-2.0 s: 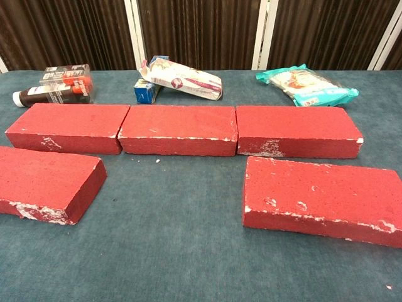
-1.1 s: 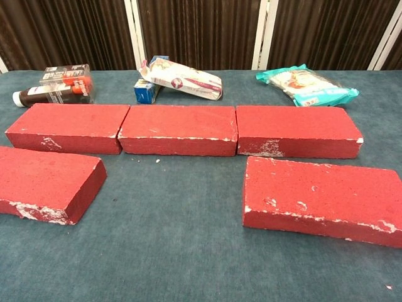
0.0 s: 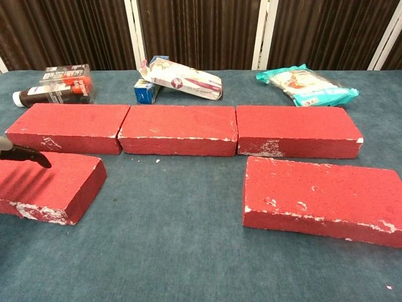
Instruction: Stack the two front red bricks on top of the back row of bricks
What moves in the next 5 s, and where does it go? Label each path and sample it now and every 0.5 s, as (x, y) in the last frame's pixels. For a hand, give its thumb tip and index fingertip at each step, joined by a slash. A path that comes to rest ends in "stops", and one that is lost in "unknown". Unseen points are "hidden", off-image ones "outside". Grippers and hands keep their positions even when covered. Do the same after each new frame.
red brick with large white patch: (17, 182) (17, 182) (17, 182) (17, 182) (17, 182) (17, 182) (17, 182) (17, 182) (16, 181) (12, 181) (0, 138)
left robot hand: (0, 223)/(49, 166) (3, 210)/(66, 155) (10, 201)/(68, 148) (7, 201)/(61, 149) (8, 203)/(61, 153) (6, 201)/(57, 152) (2, 201)/(53, 152) (0, 204)/(51, 155) (1, 203)/(50, 154) (0, 201)/(44, 154) (0, 154)/(11, 103)

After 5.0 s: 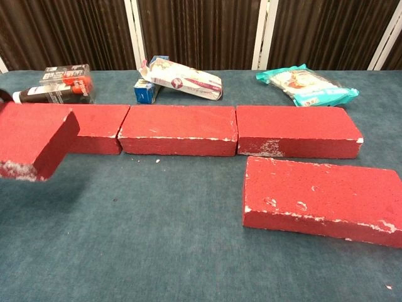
red brick with large white patch: (0, 138) (43, 98) (107, 96) (118, 98) (128, 102) (132, 102) (124, 101) (117, 104) (120, 111) stops
left robot hand: (0, 154)/(11, 103) (21, 113)/(59, 68) (104, 107)/(125, 71) (117, 110)/(134, 74) (127, 114)/(141, 78) (131, 114)/(145, 78) (124, 113)/(136, 79) (116, 116)/(129, 81) (118, 122)/(132, 87) (117, 120)/(133, 85) (115, 121)/(133, 86)

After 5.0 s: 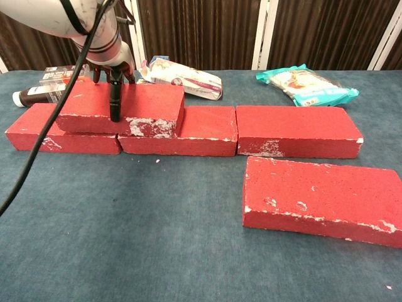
left robot hand: (115, 121)/(133, 86) (114, 122)/(132, 86) (112, 122)/(130, 87) (112, 123)/(130, 87) (112, 122)/(129, 87) (114, 124)/(129, 88) (115, 123)/(129, 87) (117, 123)/(130, 86) (120, 114)/(135, 76) (82, 60)/(93, 21) outside

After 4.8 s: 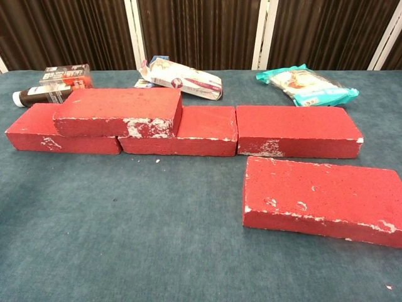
red brick with small white chips: (327, 201) (327, 201) (327, 201) (327, 201) (327, 201) (323, 200) (317, 199) stops
right robot hand: outside outside outside (397, 218)/(331, 145) (381, 226)/(324, 152) (370, 227)/(317, 155) (358, 227)/(308, 154) (343, 232)/(298, 160) (338, 232)/(297, 160) (329, 232)/(290, 160) (326, 232)/(287, 159)

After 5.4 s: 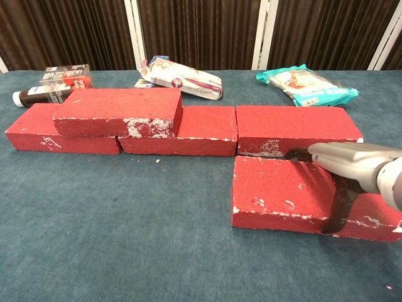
red brick with small white chips: (315, 198) (312, 188) (299, 116) (273, 95) (253, 104) (250, 106) (248, 106) (245, 110) (238, 110) stops
right robot hand: (324, 232)/(286, 159) (319, 220)/(283, 149) (304, 145)/(276, 82) (278, 118)/(253, 65) (259, 124)/(235, 76) (256, 123)/(233, 80) (256, 122)/(228, 82) (253, 126)/(226, 85) (245, 127)/(222, 86) stops

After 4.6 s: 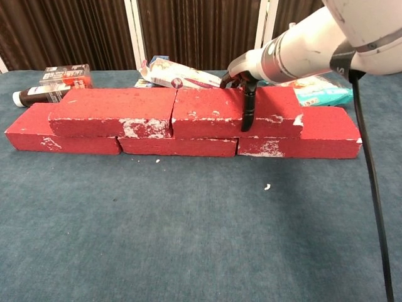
right robot hand: (244, 130)/(222, 88) (246, 128)/(223, 86) (245, 128)/(223, 86) (243, 130)/(222, 87) (240, 127)/(219, 83) (275, 101)/(250, 51) (318, 92)/(291, 40) (314, 107)/(288, 57) (306, 113)/(279, 63) (302, 114)/(274, 65) (309, 106)/(280, 48)

